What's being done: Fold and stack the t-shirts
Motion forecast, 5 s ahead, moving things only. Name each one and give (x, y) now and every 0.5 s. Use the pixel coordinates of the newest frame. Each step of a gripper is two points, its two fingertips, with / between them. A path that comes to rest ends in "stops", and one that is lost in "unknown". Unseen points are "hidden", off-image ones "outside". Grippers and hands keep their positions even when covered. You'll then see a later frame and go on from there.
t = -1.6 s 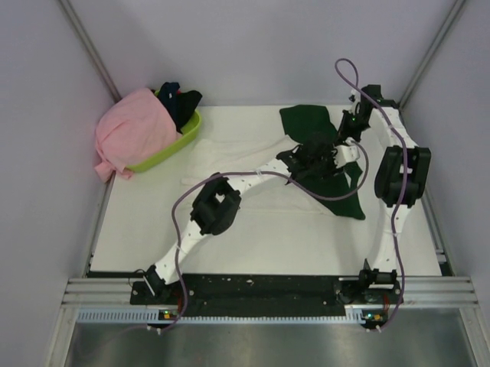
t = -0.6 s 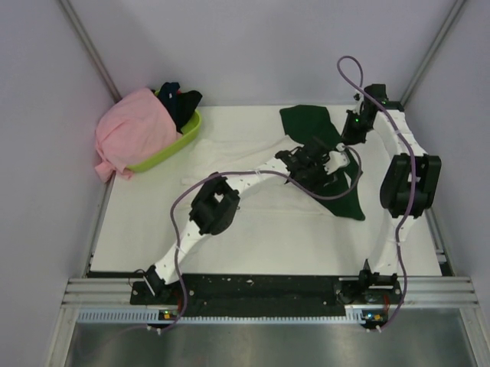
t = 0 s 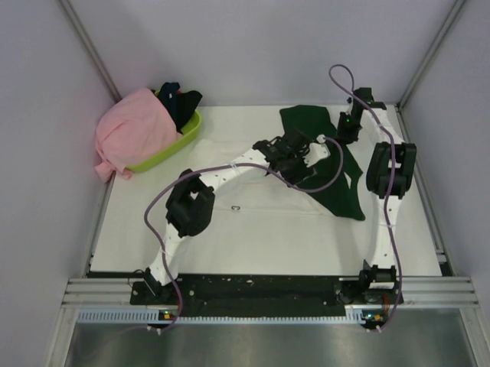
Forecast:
white and green printed t-shirt: (276, 170) (276, 170) (276, 170) (276, 170) (276, 170) (276, 170) (276, 170) (276, 170) (276, 170) (276, 171) (279, 180)
robot's left gripper: (290, 165)/(298, 182) (232, 162)/(243, 177) (188, 184)/(201, 198) (184, 187)/(197, 200) (183, 187)/(196, 200) (182, 187)/(195, 200) (181, 187)/(194, 200) (177, 184)/(187, 197) (176, 197)/(184, 212) (185, 206)/(185, 206) (184, 215)/(184, 215)
robot's right gripper: (332, 143)/(336, 144) (342, 135)/(354, 138) (324, 171)/(333, 173) (325, 175)/(327, 176) (328, 171)/(329, 171) (307, 147)/(308, 147) (286, 143)/(288, 144) (307, 154)/(323, 156) (354, 205)/(368, 213) (353, 216)/(354, 217) (373, 221)/(373, 221)

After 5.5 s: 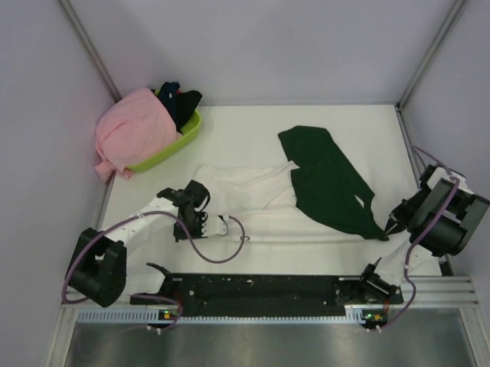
white and green printed t-shirt: (284, 195) (283, 204) (283, 204) (283, 204) (283, 204) (282, 205) (280, 213) (282, 223) stops
robot's left gripper: (184, 239)/(184, 239) (175, 221)/(175, 238) (194, 149)/(202, 162) (200, 150)/(211, 162) (208, 164)/(215, 173) (207, 175)/(207, 175) (197, 184)/(197, 184) (193, 207)/(193, 207) (193, 210)/(193, 210) (202, 187)/(207, 200) (296, 188)/(302, 202)
robot's right gripper: (384, 237)/(385, 237) (389, 219)/(404, 233) (366, 120)/(382, 128) (327, 132)/(339, 137) (314, 136)/(314, 136) (316, 141)/(316, 141) (343, 174)/(343, 174) (356, 210)/(357, 211) (363, 218)/(364, 218) (362, 228)/(362, 228) (350, 225)/(365, 236)

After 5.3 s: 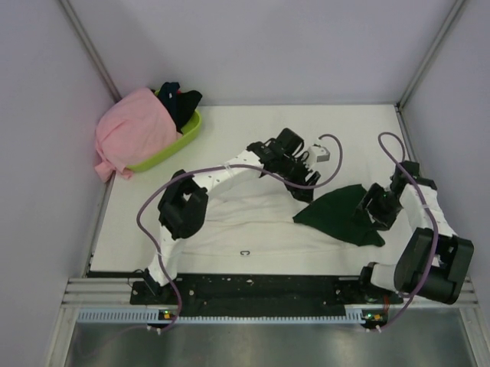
white and green printed t-shirt: (282, 223) (282, 223) (282, 223) (282, 222) (281, 222) (281, 221) (280, 220) (280, 220) (280, 219) (279, 216) (276, 211)
robot's left gripper: (306, 192)/(313, 203) (308, 220)/(308, 220) (315, 211)/(317, 220) (319, 210)/(321, 215) (317, 212)/(317, 212) (313, 193)/(313, 193) (309, 193)/(309, 193) (309, 187)/(310, 190) (307, 224)/(308, 226) (292, 188)/(294, 201) (203, 191)/(213, 200)
robot's right gripper: (355, 216)/(369, 228) (358, 227)/(359, 228) (353, 222)/(354, 223) (351, 223)/(351, 224) (352, 223)/(352, 223) (354, 204)/(354, 204) (351, 196)/(353, 198) (361, 183)/(364, 185) (346, 192)/(346, 192) (335, 158)/(336, 159) (361, 135)/(375, 142)

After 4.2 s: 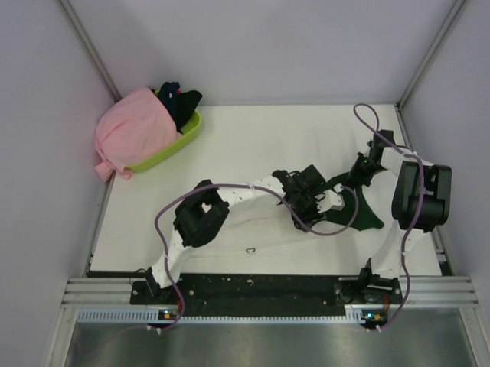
white and green printed t-shirt: (280, 219) (278, 214) (275, 210) (272, 204) (277, 195) (279, 193) (281, 188) (285, 181) (289, 174) (287, 168) (286, 167)
robot's left gripper: (307, 223)/(309, 232) (237, 170)/(244, 181) (206, 203)/(211, 209) (205, 226)/(205, 226) (221, 245)/(222, 258) (230, 216)/(230, 230) (233, 237)/(226, 254) (231, 242)/(224, 256) (237, 237)/(237, 237) (259, 167)/(259, 167) (263, 161)/(263, 161)
robot's right gripper: (343, 185)/(344, 185) (336, 143)/(341, 147) (372, 163)/(386, 172) (359, 165)/(359, 165) (314, 117)/(321, 124) (310, 114)/(333, 107) (272, 257)/(268, 229) (283, 279)/(277, 267) (281, 253)/(281, 253) (305, 195)/(305, 195) (312, 174)/(312, 174)

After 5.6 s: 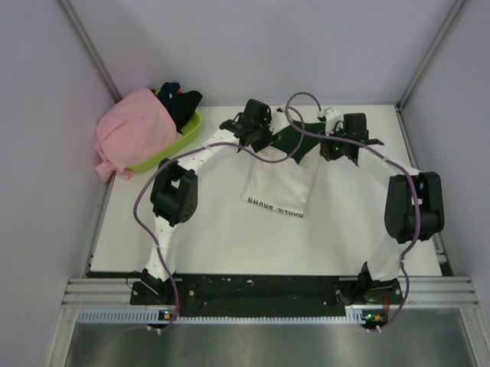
white and green printed t-shirt: (286, 167) (286, 167) (286, 167) (285, 180) (284, 196) (284, 205) (290, 196) (290, 196) (289, 198) stops
robot's left gripper: (253, 128)/(262, 143) (255, 172)/(255, 185) (253, 192)/(251, 205) (250, 204)/(250, 204) (234, 226)/(234, 226) (259, 175)/(259, 175) (270, 164)/(270, 164) (263, 142)/(268, 156) (275, 170)/(275, 170) (260, 198)/(260, 198) (259, 195)/(261, 198)
robot's right gripper: (320, 153)/(325, 150) (294, 202)/(296, 188) (297, 219)/(297, 212) (299, 220)/(299, 220) (302, 235)/(302, 234) (323, 197)/(323, 196) (328, 185)/(329, 185) (334, 175)/(338, 173) (310, 171)/(310, 171) (311, 194)/(311, 194) (320, 173)/(330, 176)

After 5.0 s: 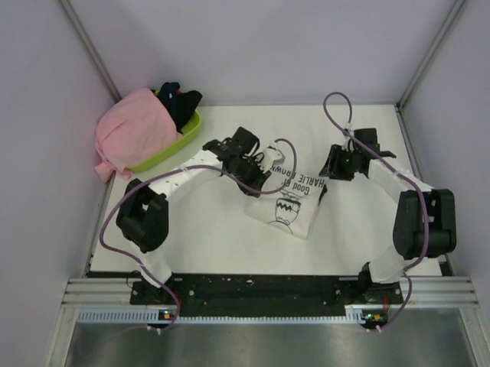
white and green printed t-shirt: (286, 200) (287, 202) (283, 200) (281, 198) (281, 199) (282, 199) (282, 199) (282, 199) (297, 199) (327, 207) (376, 222)
robot's left gripper: (258, 194)/(259, 197) (255, 211)/(256, 214) (255, 205)/(258, 214) (262, 159)/(271, 167) (269, 172)/(269, 172) (260, 165)/(266, 170) (250, 161)/(254, 165) (252, 203)/(255, 206) (240, 185)/(252, 199) (222, 168)/(237, 182) (217, 160)/(232, 174)
robot's right gripper: (321, 175)/(330, 177) (321, 184)/(321, 184) (324, 164)/(332, 166) (302, 218)/(312, 219) (303, 240)/(304, 240) (303, 235)/(311, 237) (308, 200)/(321, 205) (307, 200)/(308, 201) (321, 190)/(321, 190) (355, 206)/(356, 206) (412, 215)/(413, 215)

